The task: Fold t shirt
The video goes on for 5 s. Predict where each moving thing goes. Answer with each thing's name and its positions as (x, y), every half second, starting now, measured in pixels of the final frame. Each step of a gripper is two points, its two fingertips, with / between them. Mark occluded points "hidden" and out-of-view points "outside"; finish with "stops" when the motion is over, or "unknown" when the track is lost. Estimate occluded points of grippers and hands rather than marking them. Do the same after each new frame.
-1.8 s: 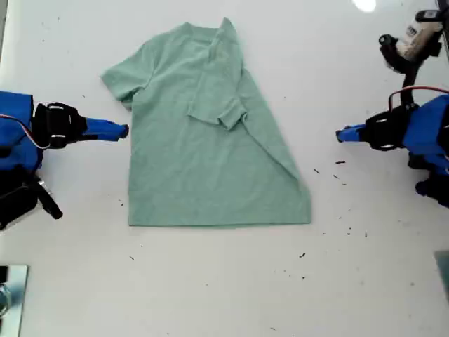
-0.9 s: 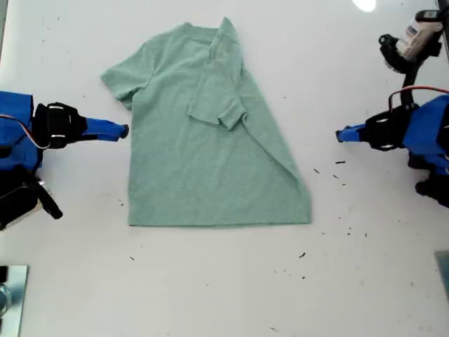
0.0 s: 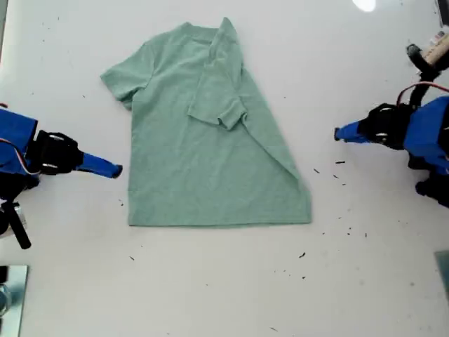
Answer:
green t-shirt: (204, 136) (204, 136) (204, 136) (204, 136) (204, 136) (205, 136) (205, 136) (207, 137) (210, 140) (213, 142) (215, 145)
robot's left gripper: (116, 175)/(117, 174) (114, 151)/(114, 151) (89, 86)/(89, 86) (100, 57)/(132, 47) (106, 83)/(135, 72) (111, 96)/(128, 90) (128, 74)/(128, 74) (144, 32)/(145, 32) (195, 64)/(196, 64) (221, 75)/(241, 75) (160, 83)/(163, 82)

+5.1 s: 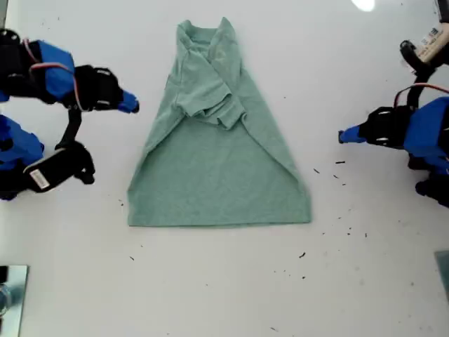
green t-shirt: (215, 145) (215, 145) (215, 145) (215, 145) (215, 145) (226, 146) (226, 145) (223, 144) stops
robot's left gripper: (141, 106)/(141, 106) (123, 133)/(123, 133) (122, 131)/(122, 131) (122, 131)/(122, 131) (122, 131)/(122, 131) (122, 131)/(122, 131) (122, 131)/(122, 131) (122, 131)/(122, 131) (122, 131)/(122, 131) (122, 131)/(122, 131) (120, 135)/(120, 135)
robot's right gripper: (346, 138)/(344, 138) (347, 140)/(345, 140) (341, 126)/(335, 128) (322, 162)/(292, 180) (315, 181)/(294, 193) (313, 184)/(312, 184) (317, 173)/(317, 174) (249, 187)/(247, 188) (236, 193)/(216, 211) (330, 139)/(327, 140) (348, 148)/(346, 149)

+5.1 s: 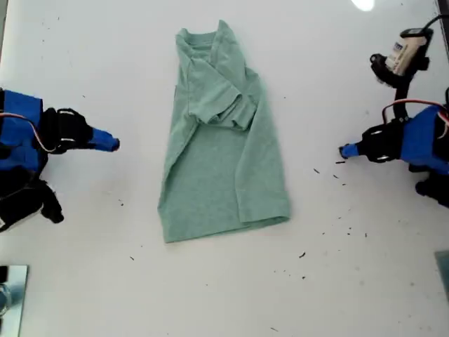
green t-shirt: (221, 144) (221, 144) (221, 144) (208, 141) (196, 138) (206, 131) (209, 132) stops
robot's left gripper: (117, 145)/(117, 145) (107, 188)/(107, 188) (129, 203)/(159, 206) (156, 205)/(161, 206) (129, 174)/(129, 174) (186, 192)/(188, 193) (210, 175)/(239, 183) (132, 139)/(136, 138) (115, 153)/(115, 153) (160, 197)/(166, 199) (165, 205)/(193, 215)
robot's right gripper: (347, 148)/(345, 149) (348, 147)/(346, 147) (348, 147)/(346, 147) (348, 147)/(346, 147) (348, 147)/(346, 147) (348, 147)/(346, 147) (348, 148)/(346, 148) (348, 148)/(346, 148) (346, 151)/(344, 152) (265, 181)/(253, 188) (244, 202)/(219, 214)

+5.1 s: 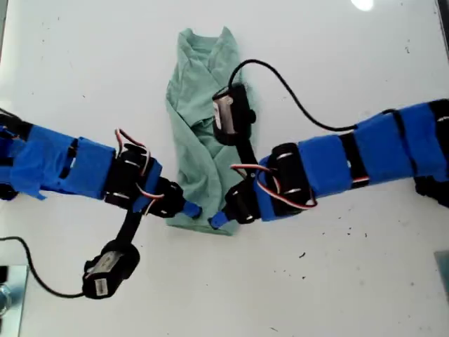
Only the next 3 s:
green t-shirt: (210, 133) (210, 132) (207, 164) (207, 132) (210, 108) (213, 103) (213, 104)
robot's left gripper: (166, 204)/(193, 213) (184, 204)/(186, 204) (189, 245)/(189, 246) (200, 171)/(201, 171) (179, 80)/(202, 78) (128, 47)/(150, 33) (117, 107)/(124, 100)
robot's right gripper: (242, 203)/(218, 215) (238, 208)/(235, 210) (235, 232)/(234, 233) (221, 158)/(220, 159) (233, 42)/(211, 45) outside (356, 91)/(354, 91)

